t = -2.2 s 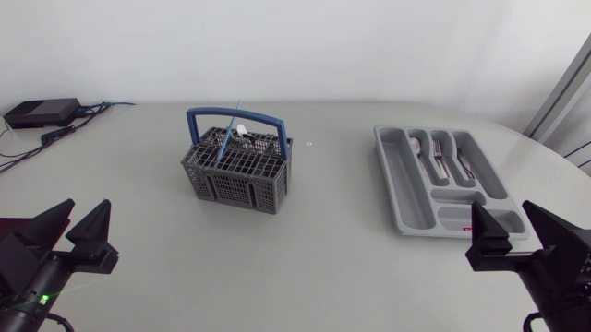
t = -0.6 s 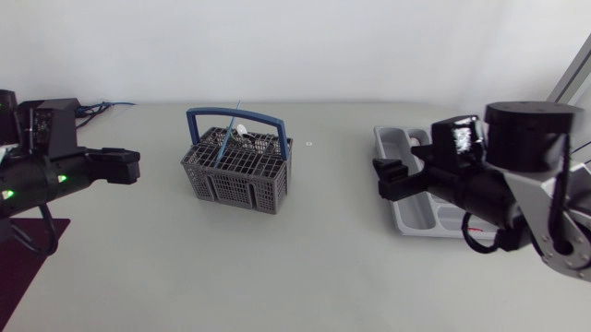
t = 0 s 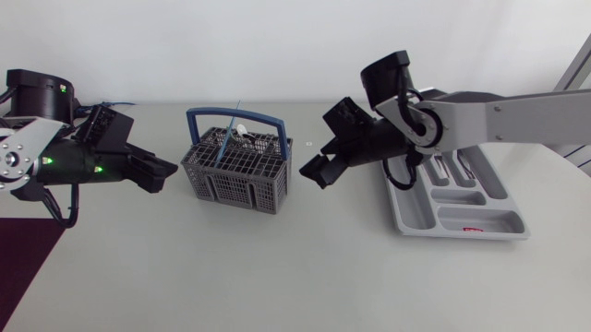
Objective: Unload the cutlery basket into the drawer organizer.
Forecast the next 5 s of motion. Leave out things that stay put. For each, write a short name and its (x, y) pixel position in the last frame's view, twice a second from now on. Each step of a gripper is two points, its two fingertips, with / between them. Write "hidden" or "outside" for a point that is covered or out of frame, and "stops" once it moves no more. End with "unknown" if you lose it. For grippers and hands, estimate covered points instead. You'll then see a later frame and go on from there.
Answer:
gray cutlery basket with blue handle: (238, 166) (238, 166) (253, 175) (268, 184) (278, 190) (282, 189) (281, 187) (281, 187) (273, 193) (262, 210) (261, 229)
light blue straw: (226, 141) (226, 141) (241, 150) (256, 158) (267, 162) (271, 163) (269, 163) (268, 163) (260, 170) (247, 187) (245, 204)
light blue straw: hidden hidden hidden (325, 182) hidden hidden (329, 166) (329, 166) (322, 169) (311, 173) hidden
robot's left gripper: (157, 163)/(186, 179) (164, 163)/(191, 179) (164, 161)/(191, 178) (172, 161)/(199, 177) (206, 176)/(229, 193) (212, 184)/(234, 206) (186, 145)/(211, 163) (222, 133)/(239, 142) (246, 154)/(252, 158) (230, 185)/(235, 191) (217, 166)/(223, 171)
robot's right gripper: (299, 174)/(322, 153) (277, 155)/(293, 141) (285, 159)/(289, 155) (321, 181)/(330, 162) (347, 191)/(364, 166) (337, 192)/(355, 170) (352, 186)/(374, 160) (330, 226)/(335, 215) (321, 225)/(322, 225) (321, 184)/(321, 184) (337, 196)/(337, 196)

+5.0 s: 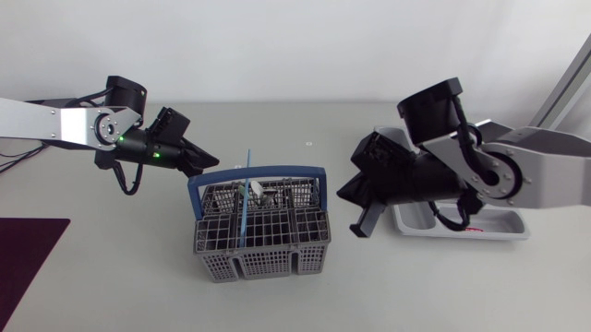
gray cutlery basket with blue handle: (261, 229) (261, 229) (259, 219) (261, 203) (267, 199) stops
light blue straw: (245, 204) (245, 204) (244, 196) (250, 182) (260, 176) stops
light blue straw: hidden hidden hidden (278, 164) (251, 155) stops
robot's left gripper: (217, 166)/(223, 171) (201, 156)/(205, 161) (217, 176)/(220, 181) (215, 203)/(216, 210) (216, 201)/(217, 209) (210, 157)/(210, 166) (224, 152)/(223, 165) (229, 158)/(230, 169) (234, 162)/(235, 169) (240, 171)/(241, 175) (240, 171)/(240, 174)
robot's right gripper: (337, 196)/(337, 196) (324, 267)/(324, 267) (314, 247)/(314, 247) (304, 193)/(304, 193) (308, 172)/(308, 172) (327, 203)/(343, 178) (330, 214)/(348, 185) (333, 216)/(351, 187) (333, 220)/(351, 191) (335, 229)/(352, 200) (336, 230)/(353, 200)

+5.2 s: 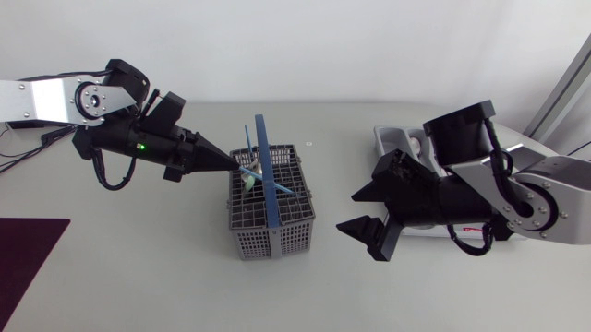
light blue straw: (263, 179) (248, 173) (232, 168) (208, 162) (179, 142) (238, 169) (291, 198) (302, 205) (305, 207) (372, 164) (402, 168)
robot's left gripper: (237, 171)/(238, 174) (228, 162)/(228, 165) (208, 158)/(208, 161) (179, 160)/(179, 163) (133, 129)/(133, 134) (188, 154)/(187, 161) (271, 192)/(270, 198) (277, 188)/(276, 195) (278, 174)/(278, 183) (236, 71)/(250, 90) (200, 87)/(219, 98)
robot's right gripper: (336, 230)/(353, 200) (334, 232)/(351, 201) (332, 235)/(349, 203) (331, 234)/(348, 201) (331, 236)/(349, 200) (328, 228)/(348, 182) (306, 240)/(322, 194) (303, 218)/(307, 207) (306, 208)/(306, 207) (365, 181)/(366, 180) (416, 177)/(417, 177)

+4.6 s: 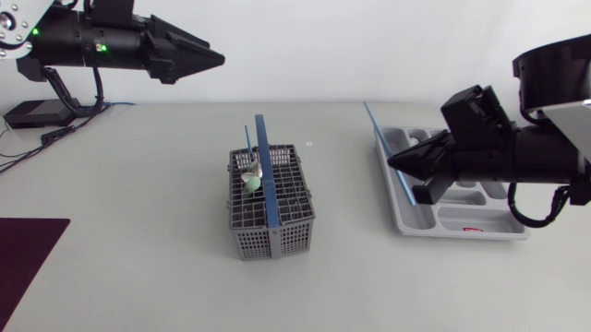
light blue straw: (389, 153) (406, 172) (407, 180) (397, 183) hidden hidden hidden (395, 184) stops
light blue straw: (252, 155) (252, 155) (252, 155) (252, 155) (252, 155) (252, 155) (242, 159) (224, 167) (211, 184) (217, 184) (217, 184)
robot's left gripper: (213, 56)/(230, 71) (200, 89)/(219, 100) (213, 107)/(231, 118) (230, 127)/(247, 137) (230, 135)/(245, 144) (240, 147)/(243, 148) (232, 158)/(233, 159) (214, 175)/(215, 178) (208, 203)/(210, 205) (208, 199)/(210, 202) (198, 189)/(199, 192)
robot's right gripper: (388, 164)/(389, 163) (416, 183)/(417, 183) (402, 184)/(409, 185) (363, 174)/(389, 162) (325, 253)/(346, 228) (301, 259)/(302, 257) (303, 228)/(303, 228) (316, 210)/(316, 210) (318, 182)/(318, 182) (330, 181)/(330, 181) (320, 164)/(337, 147)

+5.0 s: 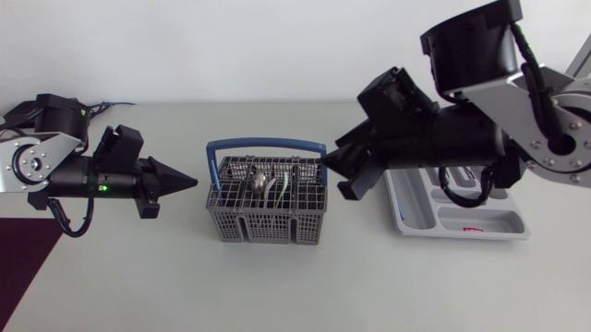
robot's left gripper: (198, 189)/(199, 192) (189, 199)/(191, 202) (186, 196)/(189, 199) (181, 194)/(184, 198) (178, 190)/(180, 194) (179, 194)/(181, 198) stops
robot's right gripper: (320, 164)/(337, 147) (247, 197)/(265, 173) (217, 195)/(236, 174) (207, 187)/(221, 171) (209, 181)/(222, 168) (210, 176)/(222, 166) (213, 180)/(218, 176) (216, 187)/(221, 182) (205, 188)/(218, 177) (202, 182)/(214, 172) (209, 176)/(209, 176)

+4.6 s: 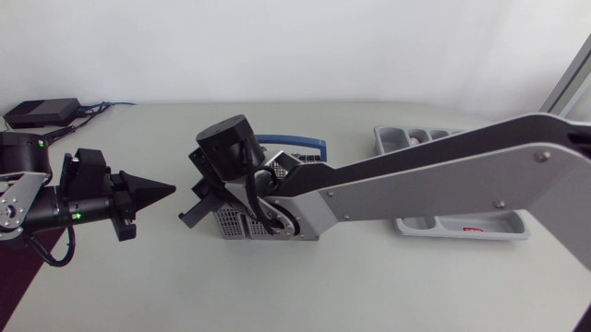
robot's right gripper: (204, 179)/(212, 173) (210, 177)/(210, 177) (219, 185)/(227, 179) (210, 176)/(227, 164) (213, 177)/(231, 165) (215, 168)/(217, 166) (216, 167)/(217, 167) (219, 170)/(220, 169) (215, 165)/(230, 155) (220, 161)/(225, 158) (221, 159)/(221, 159)

